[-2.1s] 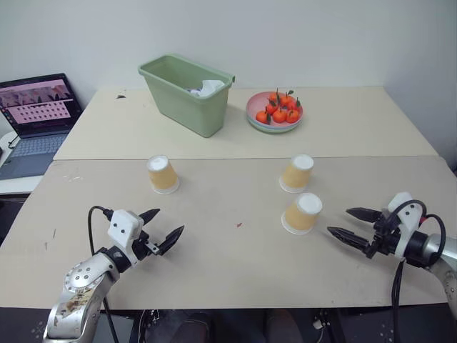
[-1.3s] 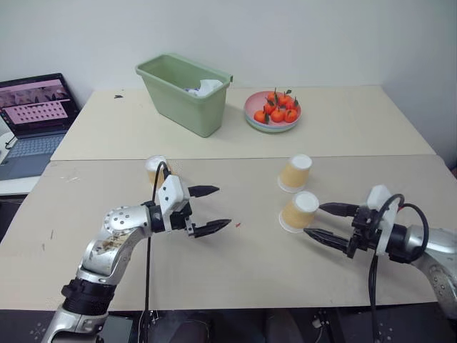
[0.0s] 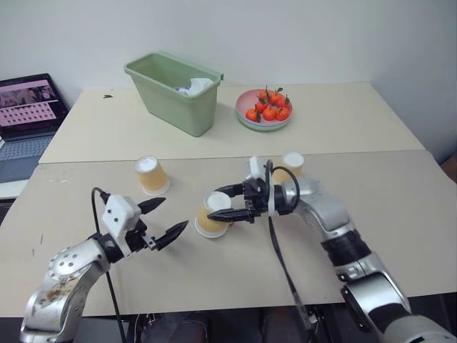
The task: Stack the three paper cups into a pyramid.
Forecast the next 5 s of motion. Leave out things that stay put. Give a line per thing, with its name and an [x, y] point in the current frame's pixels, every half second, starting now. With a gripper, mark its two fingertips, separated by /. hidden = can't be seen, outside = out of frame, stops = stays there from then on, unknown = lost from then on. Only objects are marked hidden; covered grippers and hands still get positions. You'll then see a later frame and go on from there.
tan paper cup: [214, 214] [208, 201] [207, 203] [213, 202] [213, 202] stops
tan paper cup: [288, 171] [282, 170] [280, 169] [279, 170] [278, 169] [278, 170] [275, 173] [261, 186] [248, 199] [241, 202] [243, 197]
tan paper cup: [153, 176] [146, 177] [145, 177] [145, 177] hidden hidden [144, 178] stops
left gripper: [166, 199]/[189, 221] [154, 200]/[181, 221] [164, 194]/[189, 217] [174, 191]/[195, 216] [195, 177]/[213, 208] [190, 184]/[208, 212] [184, 190]/[203, 216] [178, 191]/[199, 215] [171, 192]/[195, 215] [169, 189]/[193, 211] [169, 183]/[193, 204]
right gripper: [214, 191]/[207, 217] [203, 179]/[199, 202] [220, 176]/[216, 198] [280, 169]/[270, 187] [311, 179]/[294, 194] [298, 164]/[282, 180] [284, 155]/[269, 171] [266, 166]/[256, 185] [249, 178]/[244, 199] [249, 182]/[245, 202] [271, 177]/[268, 194]

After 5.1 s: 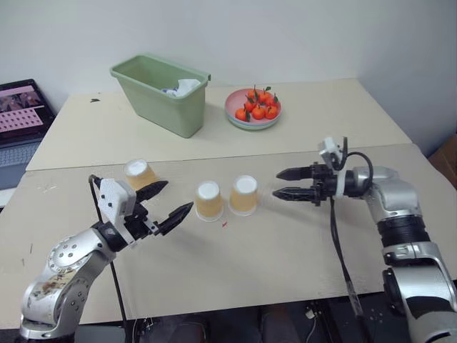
tan paper cup: [144, 178] [144, 178] [144, 178] [144, 178] [144, 178] [144, 178] [145, 178] [148, 177] [148, 177] [146, 177] [167, 150]
left gripper: [169, 182]/[193, 202] [171, 184]/[195, 205] [179, 188]/[201, 212] [181, 190]/[203, 214] [172, 189]/[196, 211] [141, 186]/[169, 200] [112, 186]/[142, 192] [111, 182]/[141, 186] [123, 176]/[150, 182] [134, 162]/[157, 169] [156, 131]/[179, 142]
right gripper: [276, 176]/[272, 193] [274, 184]/[270, 195] [265, 195]/[264, 199] [257, 193]/[256, 194] [259, 189]/[258, 190] [267, 172]/[266, 173] [262, 154]/[261, 156] [261, 161]/[259, 164] [265, 162]/[264, 164] [268, 162]/[267, 164] [270, 163]/[269, 165]

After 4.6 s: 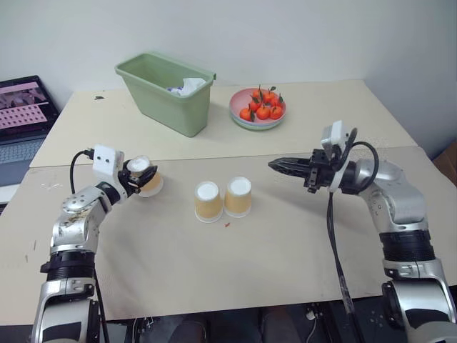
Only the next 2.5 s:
tan paper cup: [145, 177] [172, 144] [200, 159] [217, 167] [222, 171] [222, 172]
left gripper: [135, 159]/[157, 166] [161, 124]/[185, 136] [195, 136]/[214, 155] [214, 141]/[231, 164] [221, 132]/[235, 155] [216, 109]/[231, 131]

